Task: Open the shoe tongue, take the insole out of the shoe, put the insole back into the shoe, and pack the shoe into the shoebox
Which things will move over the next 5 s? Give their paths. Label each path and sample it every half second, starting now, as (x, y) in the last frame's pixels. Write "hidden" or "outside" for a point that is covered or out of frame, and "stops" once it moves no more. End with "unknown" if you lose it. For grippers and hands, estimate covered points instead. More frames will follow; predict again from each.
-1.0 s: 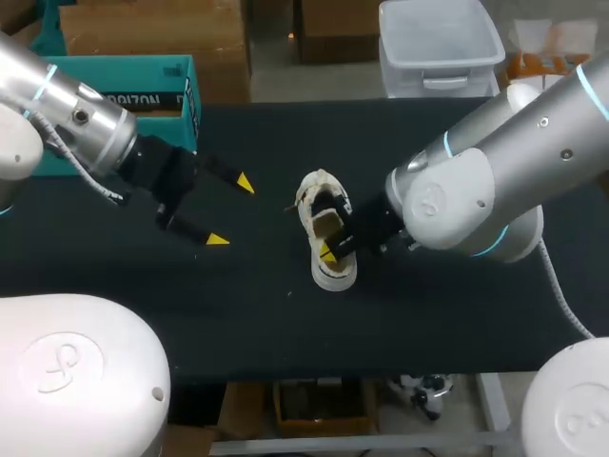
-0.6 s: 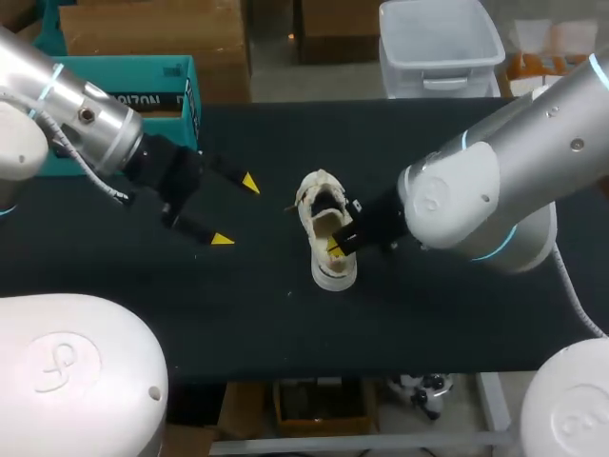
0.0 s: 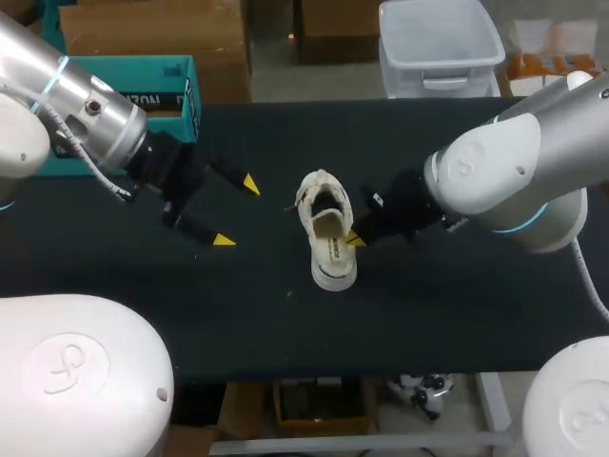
robot's left gripper: (239, 213) (218, 222) (211, 216) (240, 214) (246, 226) (258, 237) (270, 240) (285, 227) (307, 217) (312, 222) (310, 217)
robot's right gripper: (354, 240) (357, 227) (364, 225) (373, 222) (397, 224) (401, 220) (410, 214) (427, 211) (433, 208) stops

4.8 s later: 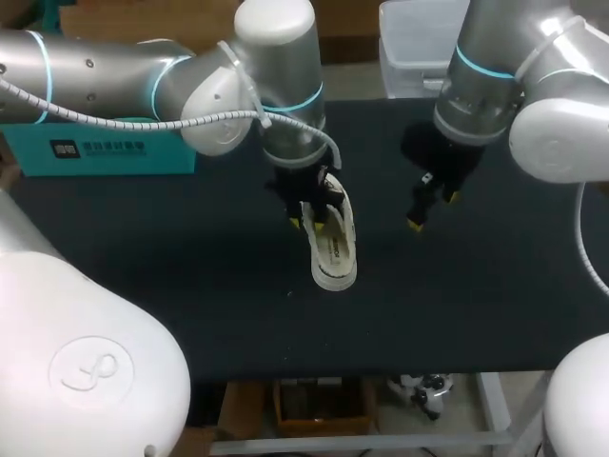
black and white canvas shoe: (328, 229) (332, 231) (322, 229) (302, 220) (281, 190) (222, 134) (157, 89) (116, 80) (86, 75) (98, 89) (109, 102)
robot's left gripper: (308, 220) (316, 216) (312, 209) (296, 192) (275, 164) (218, 99) (128, 40) (79, 27) (81, 47) (106, 77) (109, 80)

